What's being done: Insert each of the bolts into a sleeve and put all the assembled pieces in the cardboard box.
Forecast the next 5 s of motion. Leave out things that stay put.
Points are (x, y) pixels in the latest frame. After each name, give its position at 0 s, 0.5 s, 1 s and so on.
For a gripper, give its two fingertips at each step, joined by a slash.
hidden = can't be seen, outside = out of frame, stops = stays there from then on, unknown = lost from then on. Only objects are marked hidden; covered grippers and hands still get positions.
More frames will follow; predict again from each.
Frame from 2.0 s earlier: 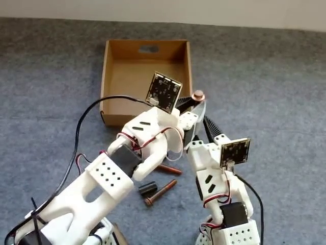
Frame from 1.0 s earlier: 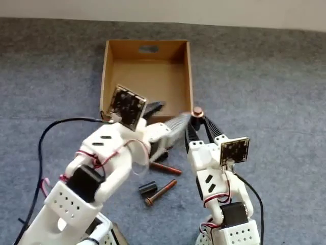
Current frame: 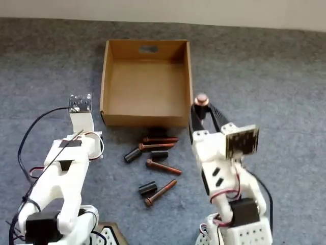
copper bolt: (201, 110) (186, 97) (176, 92) (174, 99) (173, 103) (172, 104) (172, 105) (174, 104) (175, 105) (176, 105) (178, 105)
black sleeve: (201, 111) hidden hidden hidden (173, 101) (172, 102) (172, 103) (174, 102) hidden hidden (179, 103)
right gripper: (194, 107)/(209, 105) (179, 95)/(192, 95) (170, 90)/(182, 91) (169, 97)/(181, 98) (168, 101)/(179, 102) (167, 102)/(178, 103) (166, 102)/(178, 103) (169, 101)/(180, 102) (166, 103)/(180, 104) (166, 103)/(180, 104) (171, 90)/(186, 91)

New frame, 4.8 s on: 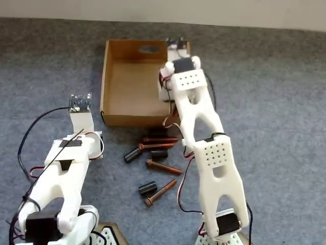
left gripper: (81, 157)/(92, 157) (81, 157)/(92, 157) (81, 157)/(92, 157) (68, 160)/(77, 157) (55, 162)/(63, 157) (50, 163)/(57, 157) stops
right gripper: (169, 101)/(183, 102) (173, 73)/(190, 75) (184, 85)/(202, 87) (168, 131)/(179, 126) (151, 177)/(156, 165) (146, 194)/(149, 180) (149, 191)/(152, 179) (163, 181)/(170, 172) (206, 166)/(216, 163) (218, 166)/(228, 164) (218, 163)/(229, 160)

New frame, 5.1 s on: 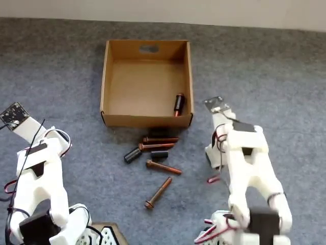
copper bolt: (158, 193) (158, 193) (158, 193) (158, 193) (158, 193) (158, 193) (158, 193) hidden hidden hidden (137, 187)
left gripper: (50, 163)/(57, 157) (70, 157)/(79, 154) (84, 155)/(94, 155) (110, 168)/(119, 172) (135, 184)/(143, 192) (144, 194)/(152, 203) (144, 194)/(153, 205) (143, 194)/(148, 203) (126, 186)/(129, 195) (127, 185)/(137, 194) (127, 185)/(140, 193)
right gripper: (218, 162)/(229, 159) (210, 151)/(222, 151) (210, 153)/(222, 153) (215, 151)/(226, 153) stops

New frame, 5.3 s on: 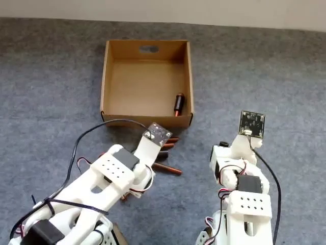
copper bolt: (137, 187) (137, 188) (137, 188) (137, 188) (139, 191) (142, 196) (143, 197) (143, 197) (143, 198) (141, 200) (141, 193)
left gripper: (127, 186)/(138, 194) (127, 188)/(136, 197) (128, 189)/(136, 197) (128, 190)/(134, 198) (129, 191)/(133, 199) (131, 191)/(134, 209) (129, 190)/(134, 211) (126, 191)/(131, 202) (126, 193)/(130, 203) (127, 196)/(129, 205) (126, 189)/(132, 196)

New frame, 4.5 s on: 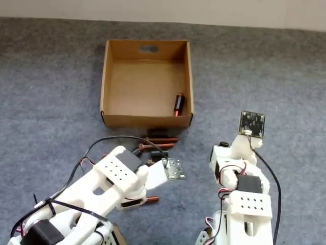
copper bolt: (141, 200) (141, 193) (141, 186) (141, 182) (141, 182) (141, 182) (141, 180) (143, 177) (144, 174) (139, 176) (135, 179)
left gripper: (127, 196)/(129, 205) (126, 189)/(132, 196) (125, 181)/(135, 187) (125, 177)/(136, 181) (124, 178)/(135, 179) (123, 179)/(134, 177) (123, 179)/(134, 174) (125, 175)/(135, 171) (127, 171)/(136, 167) (127, 170)/(135, 165) (124, 172)/(132, 167)

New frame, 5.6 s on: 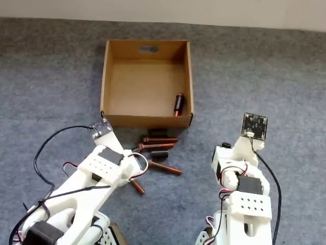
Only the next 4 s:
copper bolt: (132, 181) (135, 187) (137, 190) (137, 190) (137, 190) (138, 190) (138, 190) (138, 189) (135, 185)
left gripper: (121, 176)/(129, 170) (128, 180)/(137, 179) (132, 182)/(143, 184) (130, 179)/(144, 183) (128, 177)/(145, 182) (129, 178)/(146, 184) (132, 181)/(146, 188) (134, 183)/(149, 190) (134, 178)/(144, 183)

